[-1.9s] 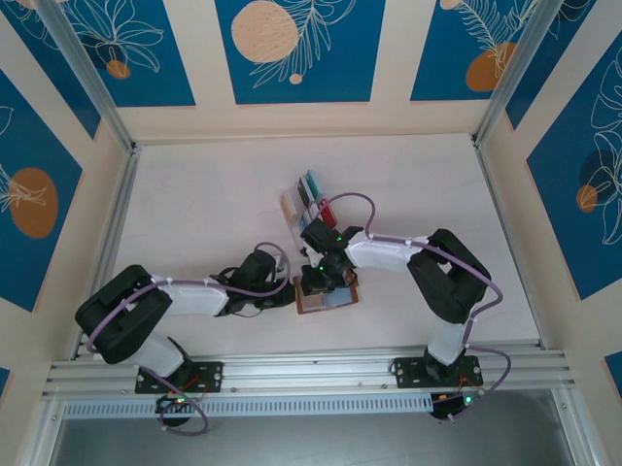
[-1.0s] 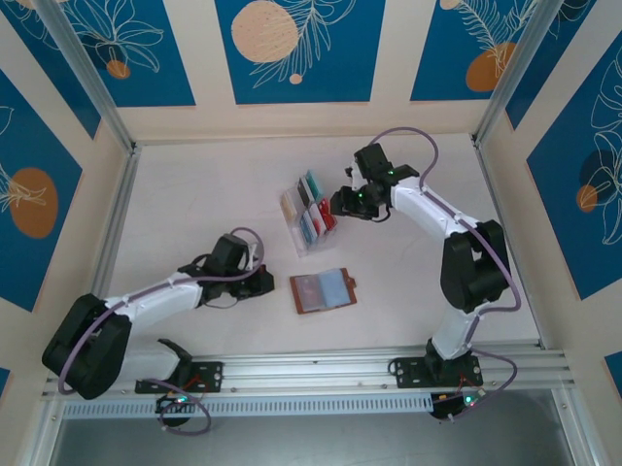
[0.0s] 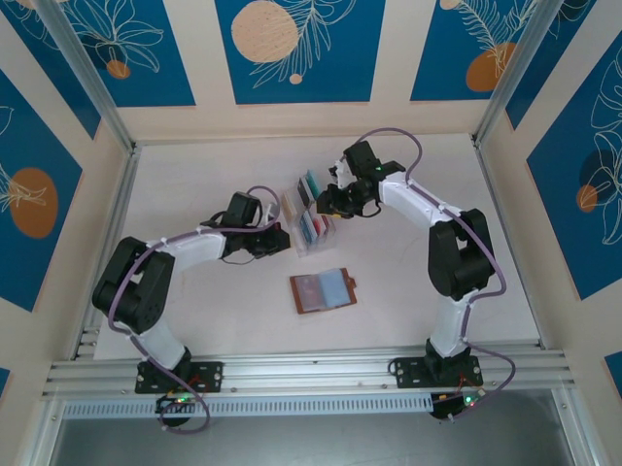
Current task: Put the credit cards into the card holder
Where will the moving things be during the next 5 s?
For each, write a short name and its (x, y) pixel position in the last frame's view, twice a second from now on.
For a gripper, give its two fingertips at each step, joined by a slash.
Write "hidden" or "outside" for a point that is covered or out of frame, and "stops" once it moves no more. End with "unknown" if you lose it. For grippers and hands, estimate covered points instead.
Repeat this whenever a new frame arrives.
red credit card: (328, 214) (328, 214) (327, 211) (327, 208) (332, 206) (338, 203) (345, 208) (344, 228) (338, 254) (333, 281) (331, 286)
robot's left gripper: (291, 245)/(291, 244) (294, 245)/(294, 245) (294, 244)/(294, 244) (294, 244)/(294, 244) (294, 245)/(294, 245) (287, 244)/(288, 244) (293, 269)/(295, 269) (304, 287)/(306, 287) (295, 294)/(295, 294) stops
robot's right gripper: (317, 212)/(326, 214) (317, 214)/(325, 216) (317, 212)/(324, 213) (319, 210)/(324, 211) (328, 206)/(330, 207) (335, 205)/(336, 205) (351, 190)/(352, 190) (346, 245)/(347, 245) (340, 268)/(341, 268) (337, 283)/(337, 283) (334, 284)/(334, 284)

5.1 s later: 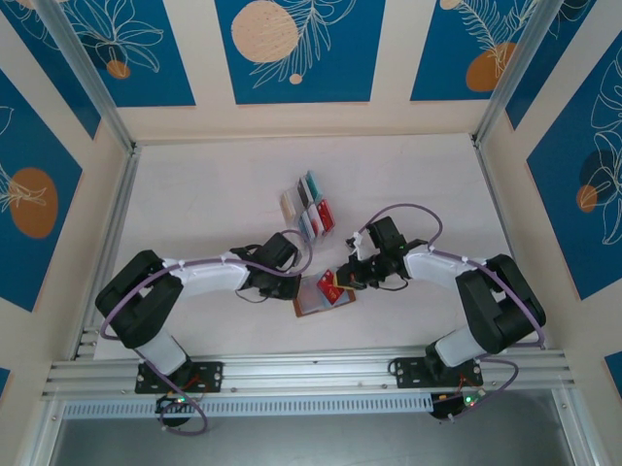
red credit card: (330, 286) (330, 286) (329, 288) (327, 288) (322, 287) (318, 286) (314, 290) stops
robot's right gripper: (334, 284)/(335, 284) (335, 283)/(335, 283) (333, 285)/(333, 285) (330, 285)/(331, 286) (328, 285)/(328, 285) (323, 285)/(324, 285) (317, 290)/(319, 290) (321, 290)/(332, 292) (326, 294)/(330, 294) (322, 297)/(326, 297) (328, 282)/(337, 281)

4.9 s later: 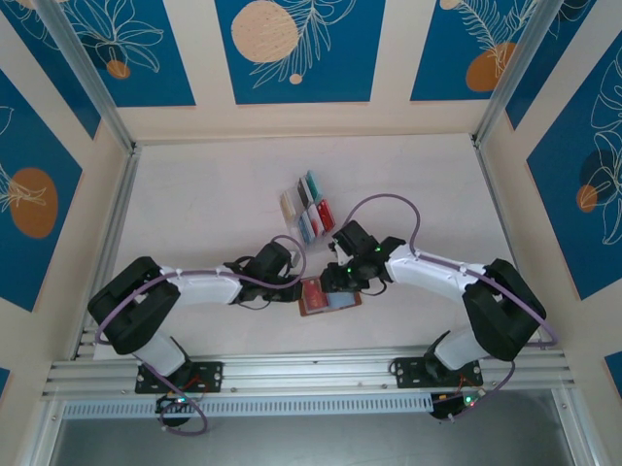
robot's right gripper: (325, 287)/(335, 287) (332, 277)/(342, 275) (333, 283)/(345, 280) (336, 282)/(337, 282) (328, 283)/(332, 282) (312, 290)/(324, 291) (312, 296)/(323, 297) (334, 268)/(347, 270) (340, 278)/(353, 278) stops

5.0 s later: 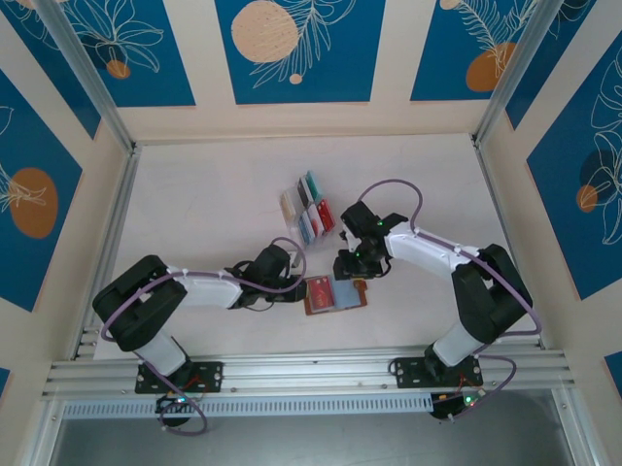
robot's right gripper: (340, 277)/(353, 277) (342, 275)/(355, 274) (339, 276)/(351, 276) (334, 279)/(344, 278) (328, 282)/(338, 281) (324, 288)/(335, 288) (325, 284)/(335, 285) (329, 285)/(333, 285) (329, 286)/(330, 286) (325, 287)/(333, 289) (324, 288)/(336, 291)

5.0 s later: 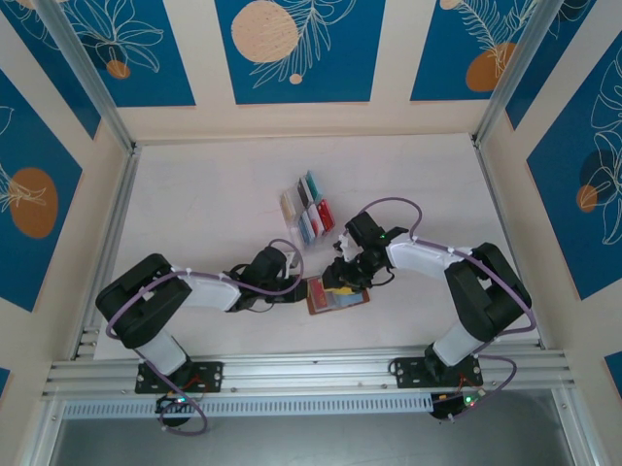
robot's left gripper: (308, 294)/(308, 294) (308, 294)/(308, 294) (308, 294)/(308, 294) (308, 294)/(308, 294) (308, 294)/(308, 294) (308, 294)/(308, 294) (308, 293)/(308, 293) (308, 292)/(308, 292) (298, 298)/(298, 298) (272, 288)/(272, 288) (275, 267)/(276, 267)
robot's right gripper: (324, 288)/(336, 291) (327, 290)/(342, 293) (332, 291)/(352, 289) (337, 292)/(363, 283) (337, 290)/(362, 276) (327, 292)/(349, 278) (322, 293)/(334, 289) (312, 293)/(324, 291) (311, 294)/(324, 293) (313, 283)/(329, 282) (324, 212)/(342, 213)

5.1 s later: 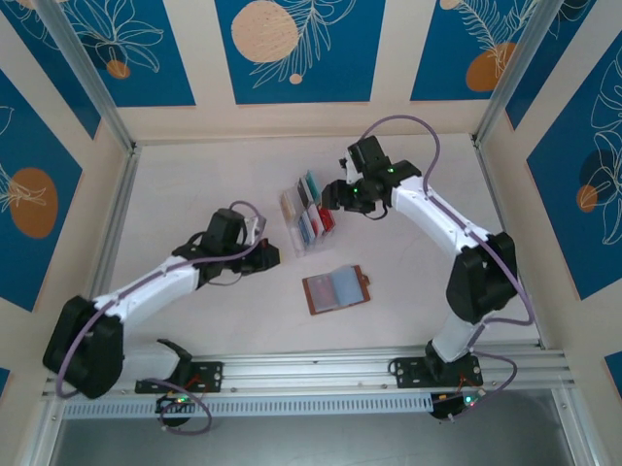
robot's left gripper: (281, 259)/(281, 259) (294, 246)/(294, 246) (298, 244)/(298, 244) stops
robot's right gripper: (326, 204)/(344, 206) (322, 207)/(339, 208) (313, 209)/(325, 211) (317, 205)/(331, 206) (314, 212)/(327, 213) (311, 214)/(323, 215) stops

